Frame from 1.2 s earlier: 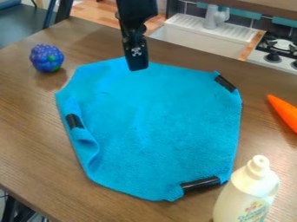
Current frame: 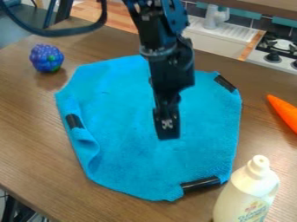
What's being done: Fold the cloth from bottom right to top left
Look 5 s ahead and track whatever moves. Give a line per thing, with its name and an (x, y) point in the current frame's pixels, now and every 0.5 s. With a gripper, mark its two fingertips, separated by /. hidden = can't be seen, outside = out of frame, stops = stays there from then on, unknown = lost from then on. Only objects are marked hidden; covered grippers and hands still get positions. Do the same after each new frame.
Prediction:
blue cloth with black tape: (149, 124) (149, 124) (149, 124) (149, 124) (149, 123) (145, 115) (141, 102) (139, 95) (137, 82) (133, 78) (131, 75)
black robot gripper: (169, 139)/(165, 121) (179, 166)/(175, 145) (196, 184)/(190, 164) (196, 195)/(191, 174) (192, 191)/(189, 178) (184, 165)/(183, 159) (175, 113)/(174, 108) (148, 74)/(146, 69) (135, 47)/(134, 44) (128, 44)/(127, 41) (124, 43)/(123, 39)

